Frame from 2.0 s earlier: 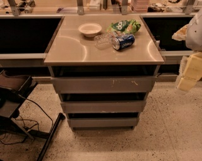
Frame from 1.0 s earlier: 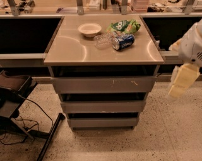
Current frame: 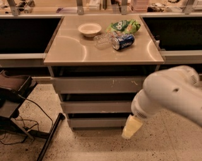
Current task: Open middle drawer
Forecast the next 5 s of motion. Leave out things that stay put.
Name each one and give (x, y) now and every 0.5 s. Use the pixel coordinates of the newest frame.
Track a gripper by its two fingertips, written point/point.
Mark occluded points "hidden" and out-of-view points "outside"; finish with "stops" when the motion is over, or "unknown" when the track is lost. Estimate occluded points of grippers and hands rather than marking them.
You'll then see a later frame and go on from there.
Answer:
robot gripper: (124, 137)/(141, 92) (120, 139)/(137, 95) (117, 140)/(133, 99) (112, 140)/(128, 99) (104, 134)/(122, 95) (107, 133)/(125, 97) (109, 128)/(128, 97) (107, 126)/(126, 97) (100, 123)/(120, 96) (93, 120)/(113, 96) (91, 119)/(110, 96)

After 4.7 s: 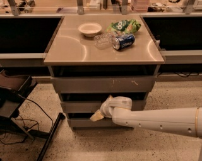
robot gripper: (91, 119)/(110, 96) (91, 119)/(110, 96) (92, 116)/(108, 96) (92, 114)/(107, 96) (94, 111)/(104, 99) (96, 108)/(102, 102) (96, 109)/(102, 102) (96, 110)/(103, 103) (96, 111)/(103, 103) (96, 113)/(103, 105) (96, 113)/(103, 106)

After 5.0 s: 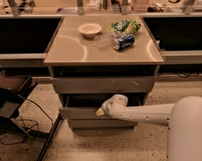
grey drawer: (104, 107) (104, 107) (104, 108) (104, 108) (104, 108) (104, 109) (104, 109) (103, 110) (104, 110) stops
robot gripper: (96, 113)/(103, 106) (96, 114)/(103, 106) (96, 114)/(103, 107) (96, 116)/(103, 108) (96, 116)/(103, 109) (96, 117)/(103, 110) (96, 119)/(103, 111) (95, 120)/(103, 112) (96, 121)/(103, 112) (96, 122)/(103, 113) (96, 123)/(103, 114)

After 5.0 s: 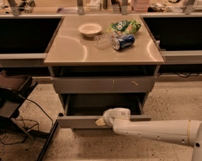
grey drawer: (104, 111) (104, 112) (104, 113) (104, 114) (104, 115) (104, 115) (104, 116) (104, 117) (104, 118) stops
robot gripper: (96, 123)/(103, 114) (96, 124)/(103, 115) (96, 126)/(103, 117) (96, 127)/(103, 118) (96, 130)/(103, 120) (96, 131)/(103, 121) (96, 132)/(103, 122) (96, 133)/(104, 123) (96, 135)/(104, 125) (96, 135)/(104, 125) (96, 136)/(104, 126)

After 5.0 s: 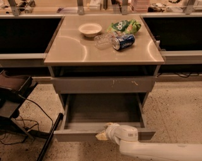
grey drawer: (104, 119) (104, 119) (104, 120) (104, 121) (104, 122) (104, 123) (104, 123) (105, 124) (105, 125) stops
robot gripper: (96, 136)/(104, 126) (96, 138)/(104, 127) (96, 140)/(104, 129) (95, 142)/(103, 131) (95, 144)/(103, 133) (95, 145)/(104, 134) (96, 146)/(104, 136) (96, 148)/(104, 137) (96, 149)/(104, 138) (96, 150)/(104, 139) (96, 151)/(104, 140)

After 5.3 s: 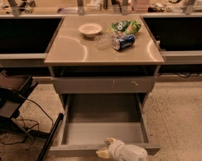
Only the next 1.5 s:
robot gripper: (96, 152)/(104, 141) (96, 154)/(104, 142) (96, 154)/(104, 142) (96, 152)/(108, 139)

